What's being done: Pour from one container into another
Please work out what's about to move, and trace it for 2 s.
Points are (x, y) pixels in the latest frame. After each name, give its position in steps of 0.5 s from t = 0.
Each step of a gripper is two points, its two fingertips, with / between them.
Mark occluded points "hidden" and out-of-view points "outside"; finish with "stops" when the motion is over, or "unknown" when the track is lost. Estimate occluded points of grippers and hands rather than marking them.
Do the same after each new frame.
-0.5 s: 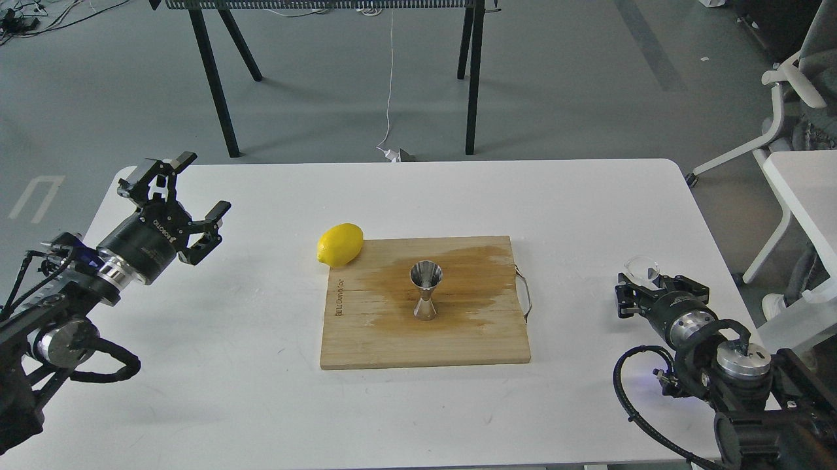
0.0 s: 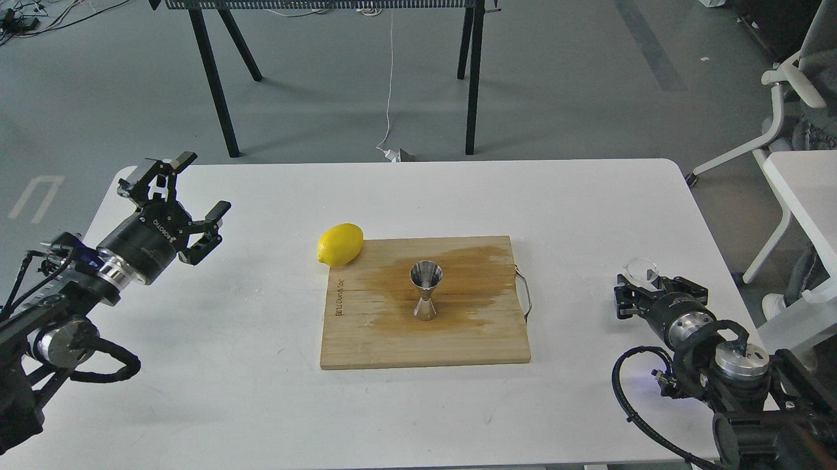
robot's right gripper: (665, 274)/(615, 281) (665, 274)/(615, 282) (665, 274)/(616, 281) (663, 273)/(614, 280) (684, 277)/(632, 287)

